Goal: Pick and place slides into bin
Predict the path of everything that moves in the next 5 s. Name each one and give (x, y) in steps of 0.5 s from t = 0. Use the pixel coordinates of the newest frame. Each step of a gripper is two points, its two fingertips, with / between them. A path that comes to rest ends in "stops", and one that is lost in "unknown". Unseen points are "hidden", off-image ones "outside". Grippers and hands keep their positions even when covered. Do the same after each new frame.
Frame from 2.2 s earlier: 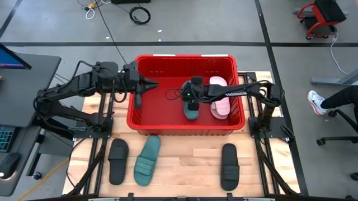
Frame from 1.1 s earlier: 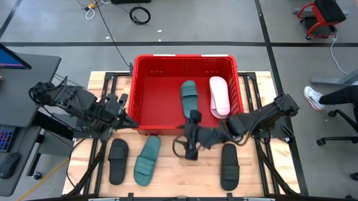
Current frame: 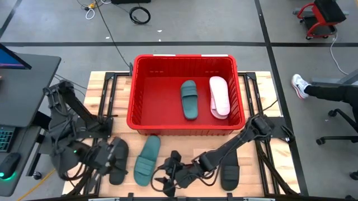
teal slide: (147, 161) (147, 161) (147, 161) (147, 161) (146, 163) (145, 165) (146, 166) (152, 161) (167, 149) (182, 136) (185, 137)
robot's left gripper: (127, 173)/(127, 174) (122, 174)/(121, 175) (122, 174)/(121, 175) (122, 174)/(122, 175) (122, 173)/(122, 173) (123, 172)/(123, 173) (123, 172)/(123, 173) (123, 171)/(122, 172) (127, 160)/(124, 169) (137, 152)/(135, 163) (161, 139)/(160, 147)
robot's right gripper: (155, 180)/(158, 170) (148, 185)/(152, 174) (146, 163)/(151, 155) (151, 168)/(154, 162) (148, 169)/(149, 165) (147, 176)/(149, 172) (146, 174)/(146, 171) (145, 173)/(145, 172) (159, 159)/(159, 159) (182, 143)/(182, 143) (188, 146)/(188, 145)

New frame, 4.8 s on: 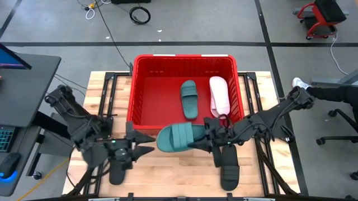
teal slide: (186, 137) (184, 136) (181, 137) (173, 116) (176, 93) (180, 69) (185, 48) (192, 33) (207, 39) (215, 48) (217, 51)
robot's left gripper: (155, 141)/(154, 149) (167, 142)/(165, 148) (167, 145)/(166, 147) (154, 129)/(155, 131) (158, 105)/(159, 107) (157, 86)/(158, 89) (170, 66)/(171, 68) (173, 53)/(174, 55) (182, 58)/(183, 60) (191, 65)/(191, 67) (192, 62)/(194, 67)
robot's right gripper: (188, 145)/(188, 145) (187, 145)/(187, 144) (187, 144)/(186, 140) (212, 128)/(208, 113) (202, 114)/(207, 104) (201, 70)/(200, 70) (212, 42)/(207, 44) (228, 40)/(221, 32) (228, 42)/(222, 32) (234, 36)/(228, 27) (228, 34)/(227, 33)

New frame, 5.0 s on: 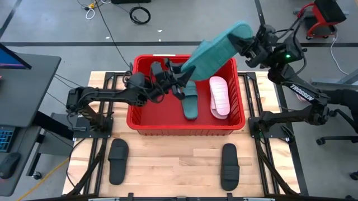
teal slide: (217, 51) (213, 56) (205, 72) (197, 88) (193, 95) (191, 96) (191, 97) stops
robot's left gripper: (192, 62)/(194, 67) (170, 57)/(176, 70) (159, 65)/(166, 75) (159, 65)/(166, 75) (159, 65)/(166, 75) (159, 65)/(166, 75) (159, 66)/(166, 75) (165, 70)/(171, 79) (170, 73)/(178, 81) (165, 75)/(172, 82) (168, 80)/(175, 88)
robot's right gripper: (228, 34)/(227, 33) (215, 40)/(215, 39) (197, 59)/(197, 59) (187, 76)/(188, 76) (184, 84)/(184, 84) (183, 84)/(184, 84) (185, 84)/(185, 84) (184, 85)/(184, 85) stops

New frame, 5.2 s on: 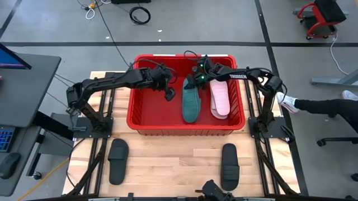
teal slide: (191, 99) (191, 100) (191, 100) (191, 100) (192, 98) (194, 96) (196, 93) stops
robot's left gripper: (167, 83)/(174, 90) (171, 87)/(176, 95) (172, 88)/(177, 95) (172, 90)/(177, 98) (174, 92)/(179, 99) (175, 91)/(180, 99) (177, 90)/(183, 97) (178, 93)/(183, 100) (177, 92)/(183, 100) (186, 89)/(192, 96) (186, 91)/(193, 97)
robot's right gripper: (185, 88)/(185, 88) (184, 89)/(185, 90) (182, 91)/(183, 91) (184, 89)/(184, 89) (183, 88)/(184, 88) (185, 85)/(190, 83) (192, 84)/(198, 79) (188, 84)/(193, 77) (187, 82)/(194, 77) (185, 85)/(191, 81) (186, 84)/(191, 81)

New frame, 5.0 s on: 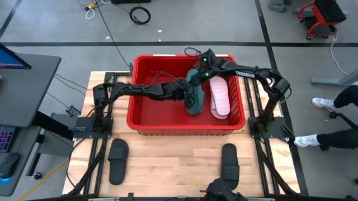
robot's left gripper: (186, 91)/(193, 97) (185, 92)/(192, 98) (175, 89)/(182, 96) (176, 88)/(182, 95) (182, 84)/(186, 93) (180, 83)/(183, 92) (184, 80)/(187, 88) (179, 73)/(183, 83) (184, 78)/(188, 86) (177, 100)/(180, 109) (164, 133)/(163, 144)
robot's right gripper: (186, 84)/(191, 81) (202, 82)/(208, 77) (206, 93)/(207, 81) (207, 95)/(206, 83) (206, 96)/(205, 84) (208, 98)/(207, 87) (205, 98)/(204, 87) (209, 95)/(209, 83) (207, 98)/(209, 85) (211, 147)/(206, 130) (220, 181)/(220, 163)

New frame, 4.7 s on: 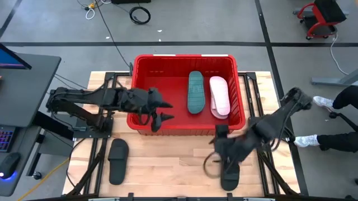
black slide: (230, 167) (230, 167) (230, 167) (215, 158) (196, 146) (178, 108) (168, 93) (164, 103) stops
robot's left gripper: (172, 108)/(174, 117) (160, 141)/(158, 154) (153, 150)/(151, 162) (154, 145)/(153, 156) (147, 128)/(146, 139) (145, 108)/(145, 119) (144, 80)/(148, 88) (154, 68)/(159, 74) (163, 63)/(168, 68) (161, 67)/(166, 72) (156, 69)/(160, 74)
robot's right gripper: (213, 162)/(209, 145) (228, 184)/(230, 167) (233, 180)/(233, 167) (227, 178)/(227, 177) (206, 177)/(206, 177) (180, 103)/(180, 102) (169, 99)/(169, 99) (169, 109)/(169, 109) (167, 108)/(166, 108) (165, 108)/(164, 106) (165, 106)/(162, 98)

